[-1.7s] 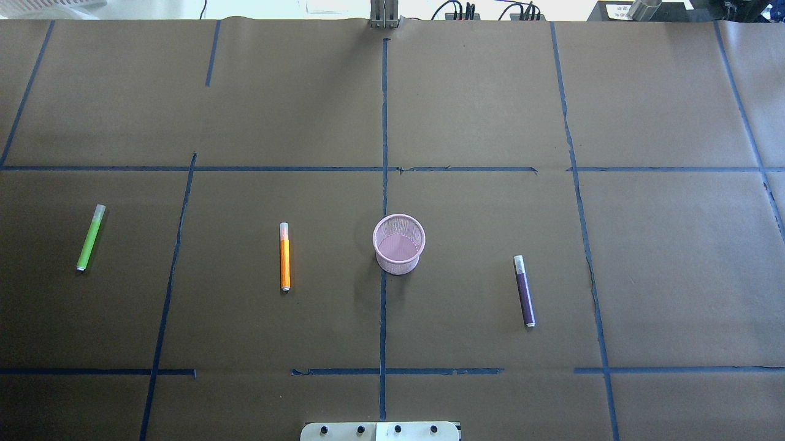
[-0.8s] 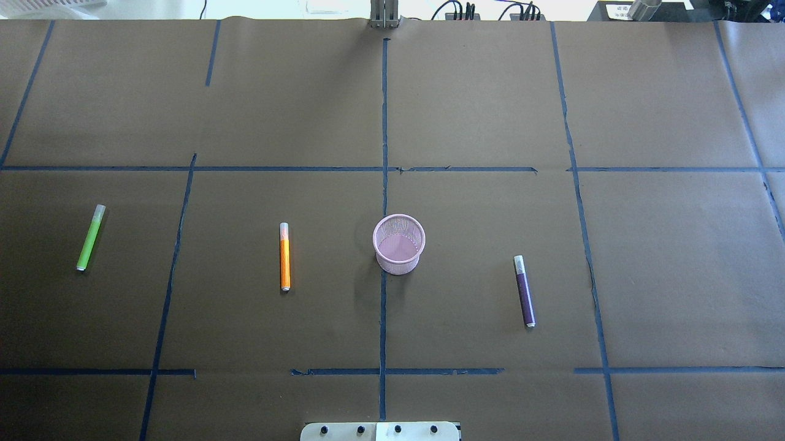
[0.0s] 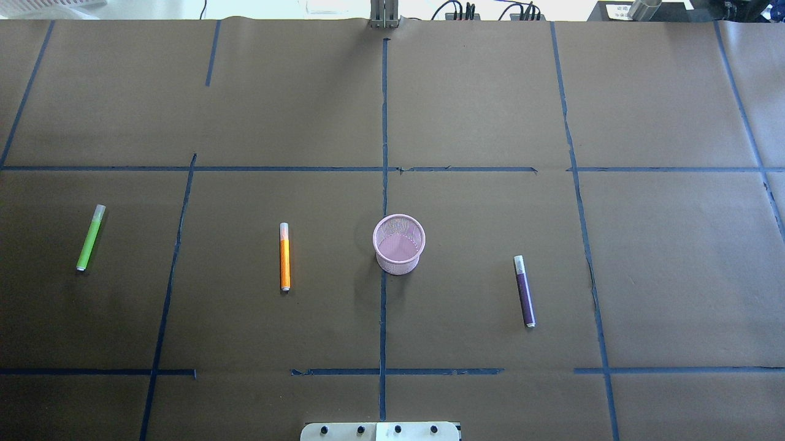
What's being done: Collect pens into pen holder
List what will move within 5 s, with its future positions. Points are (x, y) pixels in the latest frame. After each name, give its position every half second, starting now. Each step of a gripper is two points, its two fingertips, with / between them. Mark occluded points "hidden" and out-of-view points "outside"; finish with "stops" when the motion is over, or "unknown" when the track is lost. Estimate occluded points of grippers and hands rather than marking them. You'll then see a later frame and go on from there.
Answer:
green pen: (91, 238) (91, 238) (91, 238) (91, 238) (91, 238) (91, 238) (94, 222) (98, 206) (112, 179) (161, 138) (241, 144)
robot's left gripper: outside (19, 188)/(63, 199) (58, 204)/(100, 211) (69, 214)/(110, 222) (73, 218)/(113, 226) (75, 219)/(110, 226) (87, 221)/(95, 222) (92, 205)/(100, 207) (114, 160)/(122, 162) (160, 107)/(169, 111) (247, 123)/(257, 126)

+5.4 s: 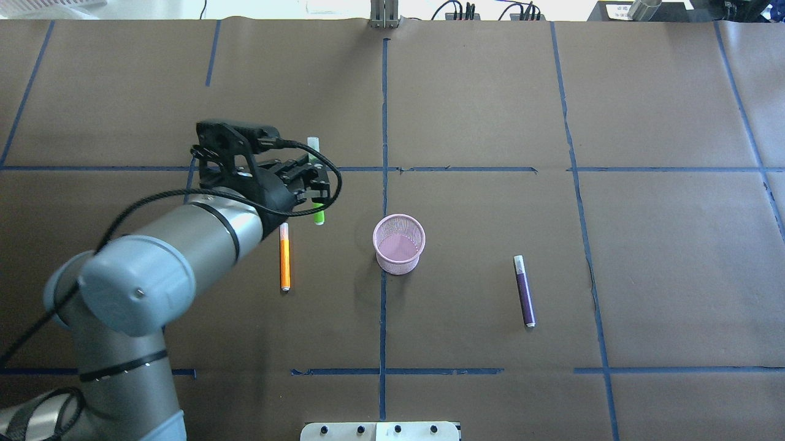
green pen: (316, 181) (375, 214) (402, 213) (404, 216) (404, 218) hidden hidden (395, 239) stops
robot's left gripper: (312, 161)/(322, 163) (368, 195)/(378, 195) (399, 196)/(409, 196) (400, 198)/(409, 198) (393, 201)/(418, 199) (380, 204)/(432, 201) (350, 197)/(404, 197) (285, 186)/(339, 193) (241, 180)/(295, 190) stops

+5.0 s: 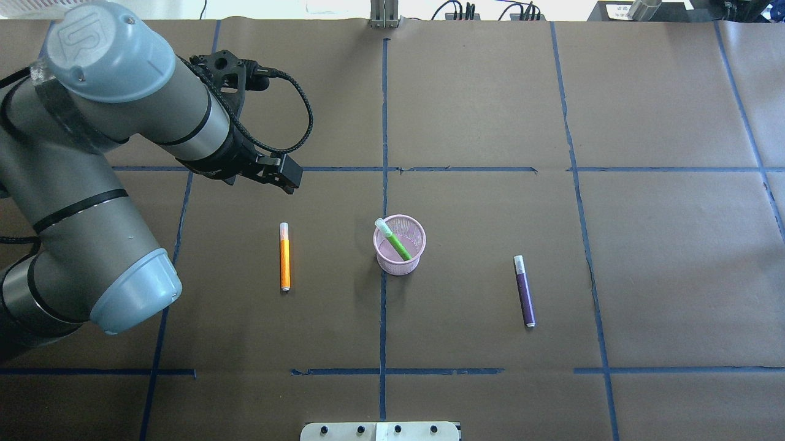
yellow pen: hidden hidden hidden hidden hidden hidden (762, 145) (697, 129) (571, 126) (467, 149) (423, 182)
robot's left gripper: (236, 180)/(290, 188) (236, 180)/(290, 189) (236, 180)/(290, 189) (236, 180)/(290, 189) (237, 180)/(291, 188) (233, 183)/(288, 190) (201, 189)/(258, 193) (178, 182)/(236, 185) (167, 186)/(225, 187) stops
robot's right gripper: outside outside outside outside outside outside (769, 150)/(776, 148) (685, 121)/(693, 120) (561, 110)/(570, 109) (452, 142)/(461, 140) (404, 180)/(414, 177)

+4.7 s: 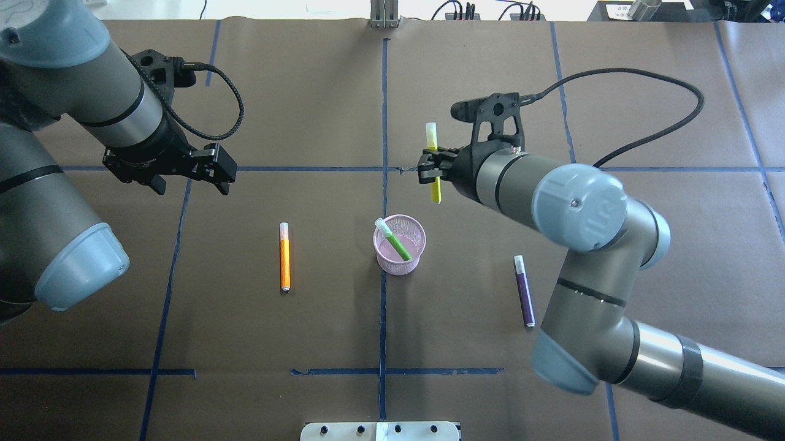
yellow pen: (434, 163) (416, 193) (398, 223) (397, 229) hidden (392, 244) stops
robot's left gripper: (167, 189)/(225, 190) (168, 191)/(226, 192) (169, 192)/(227, 192) (169, 192)/(227, 193) (170, 192)/(228, 192) (182, 202)/(239, 204) (211, 219)/(265, 221) (239, 230)/(288, 228) (257, 236)/(296, 234) (269, 237)/(298, 234) (271, 239)/(298, 237)
robot's right gripper: (427, 157)/(437, 155) (398, 192)/(407, 189) (393, 217)/(402, 214) (392, 224)/(402, 221) (377, 218)/(421, 211) (396, 194)/(444, 188) (449, 174)/(497, 171) (519, 154)/(568, 148) (553, 154)/(602, 146) stops

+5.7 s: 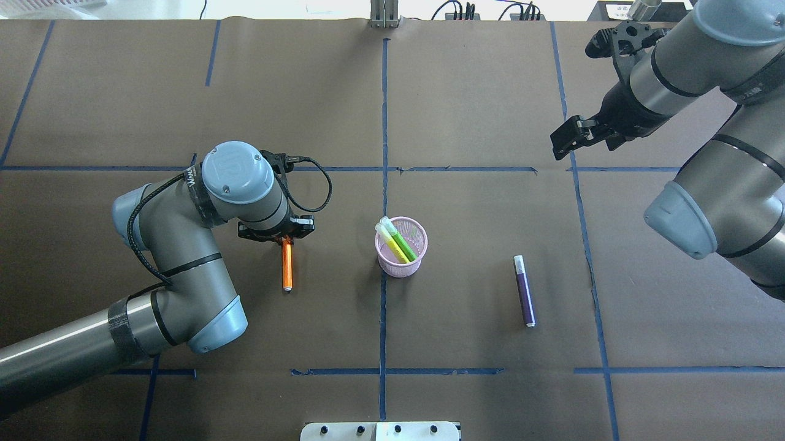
orange pen: (287, 257) (293, 248) (316, 226) (353, 207) (399, 198) (418, 199) (416, 208) (419, 217) (417, 235) (415, 248) (415, 250)
robot's left gripper: (281, 241)/(290, 240) (285, 236)/(294, 235) (312, 198)/(321, 198) (349, 175)/(358, 177) (403, 178)/(412, 181) (421, 178)/(430, 181) (413, 190)/(422, 192) (418, 198)/(426, 201) (420, 206)/(431, 212) (411, 202)/(445, 218) (397, 195)/(444, 217)

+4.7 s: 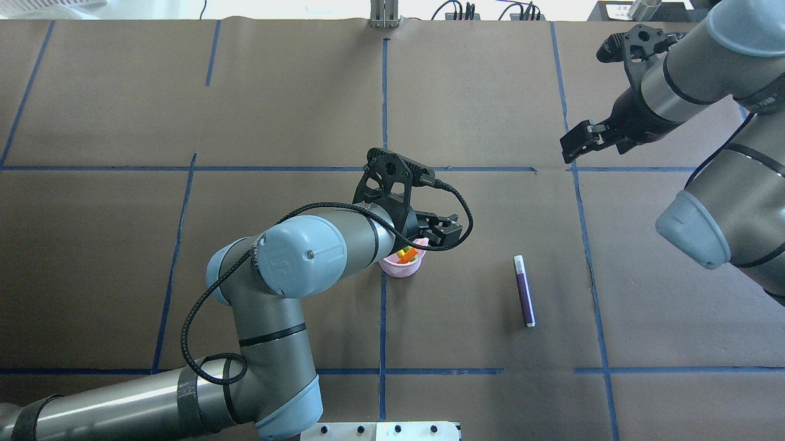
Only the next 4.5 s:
robot's left gripper: (410, 201)/(450, 219) (380, 189)/(428, 210) (312, 181)/(361, 197) (226, 181)/(280, 189) (208, 181)/(263, 187) stops
robot's right gripper: (567, 159)/(616, 150) (566, 160)/(615, 151) (562, 166)/(612, 158) (534, 203)/(584, 199) (516, 245)/(560, 239) (506, 264)/(549, 261) (502, 273)/(543, 271) (502, 284)/(539, 282) (512, 287)/(542, 285) (521, 287)/(530, 287)

